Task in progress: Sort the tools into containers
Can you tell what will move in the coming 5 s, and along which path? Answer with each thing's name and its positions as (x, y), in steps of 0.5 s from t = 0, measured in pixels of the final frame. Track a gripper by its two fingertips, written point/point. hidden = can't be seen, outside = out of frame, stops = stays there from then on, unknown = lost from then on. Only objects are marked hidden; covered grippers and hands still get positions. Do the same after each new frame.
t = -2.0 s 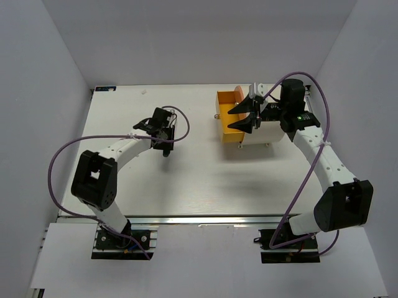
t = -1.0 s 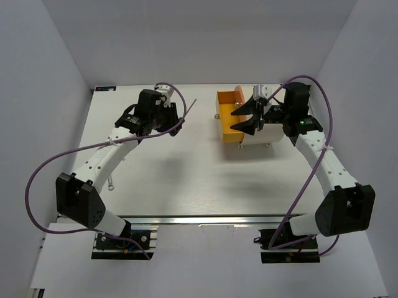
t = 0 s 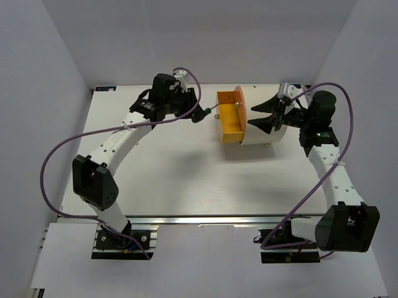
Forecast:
green-handled screwdriver: (209, 110) (219, 109) (226, 112) (234, 115) (236, 120) (237, 122) (237, 122) (238, 122) hidden hidden hidden
yellow drawer: (234, 116) (234, 116) (234, 116) (234, 116) (234, 116) (234, 116) (234, 116) (236, 116) (247, 116) stops
robot's left gripper: (199, 114)/(205, 113) (210, 110)/(216, 110) (215, 111)/(221, 112) (226, 116)/(232, 116) (226, 119)/(235, 119) (220, 111)/(220, 111) (196, 123)/(205, 119) (212, 120)/(218, 116) (229, 121)/(236, 117) (229, 116)/(231, 115) (220, 122)/(224, 118)
robot's right gripper: (247, 120)/(251, 108) (252, 119)/(255, 107) (253, 118)/(257, 106) (253, 119)/(257, 108) (252, 119)/(256, 108) (254, 115)/(255, 113) (274, 79)/(287, 79) (280, 91)/(284, 92) stops

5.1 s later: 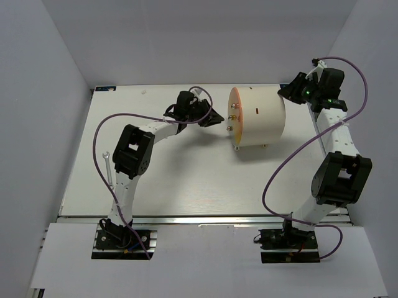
grey-green drawer: (247, 127) (247, 127) (248, 127) (247, 127) (242, 128) (226, 130) stops
robot's left gripper: (221, 121)/(224, 119) (225, 129)/(231, 124) (229, 130)/(231, 128) (230, 130)/(232, 128) (224, 134)/(226, 132) (203, 138)/(208, 133) (185, 126)/(185, 126) (118, 142)/(120, 140) (99, 165)/(112, 159) (107, 173)/(114, 171) (114, 172)/(116, 171)
robot's right gripper: (279, 92)/(282, 93) (278, 92)/(281, 93) (279, 92)/(281, 93) (279, 92)/(282, 93) (278, 91)/(281, 92) (276, 91)/(284, 94) (274, 93)/(288, 96) (279, 101)/(293, 95) (270, 113)/(276, 107) (272, 114)/(278, 108) (275, 114)/(281, 108)

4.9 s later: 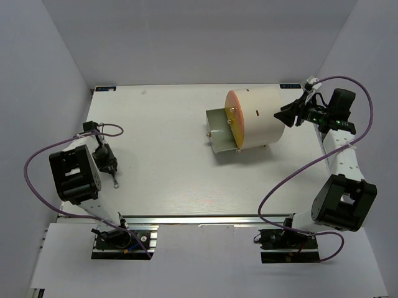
silver wrench: (111, 169) (114, 168) (125, 163) (144, 141) (159, 147) (160, 146) (161, 144) (162, 144) (162, 144) (164, 146) (165, 148)
robot's left gripper: (112, 173)/(116, 171) (114, 170)/(117, 169) (125, 164)/(127, 163) (143, 147)/(145, 146) (155, 146)/(155, 146) (157, 146)/(165, 144) (157, 142)/(163, 141) (160, 143)/(163, 142) (161, 142)/(163, 142) (163, 144)/(165, 143) (163, 145)/(165, 145)

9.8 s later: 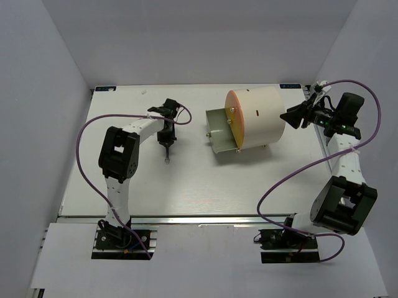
silver wrench: (167, 145) (167, 144) (169, 138) (171, 131) (181, 124) (196, 122) (215, 127) (223, 130) stops
robot's left gripper: (166, 146)/(168, 145) (166, 144)/(168, 144) (167, 139)/(169, 139) (170, 131)/(172, 131) (179, 125)/(181, 124) (195, 122)/(197, 121) (213, 121)/(215, 120) (221, 123)/(221, 123) (185, 128)/(193, 124) (204, 132)/(211, 129) (205, 129)/(211, 126)
robot's right gripper: (281, 115)/(287, 110) (281, 115)/(287, 110) (281, 115)/(287, 110) (281, 115)/(287, 110) (280, 116)/(286, 112) (279, 118)/(286, 113) (279, 120)/(285, 115) (279, 120)/(285, 115) (279, 114)/(287, 110) (281, 103)/(291, 100) (277, 103)/(285, 102)

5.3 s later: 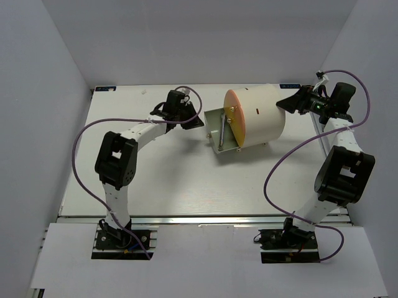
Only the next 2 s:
silver wrench: (222, 132) (231, 137) hidden hidden hidden
grey-green drawer: (225, 130) (228, 129) (242, 126) (246, 125) (246, 125)
robot's left gripper: (202, 124)/(203, 124) (200, 126)/(201, 125) (223, 127)/(225, 126) (221, 127)/(225, 126) (181, 113)/(194, 105)
robot's right gripper: (277, 102)/(285, 102) (277, 102)/(285, 102) (276, 102)/(284, 102) (275, 103)/(284, 102) (291, 95)/(302, 96)

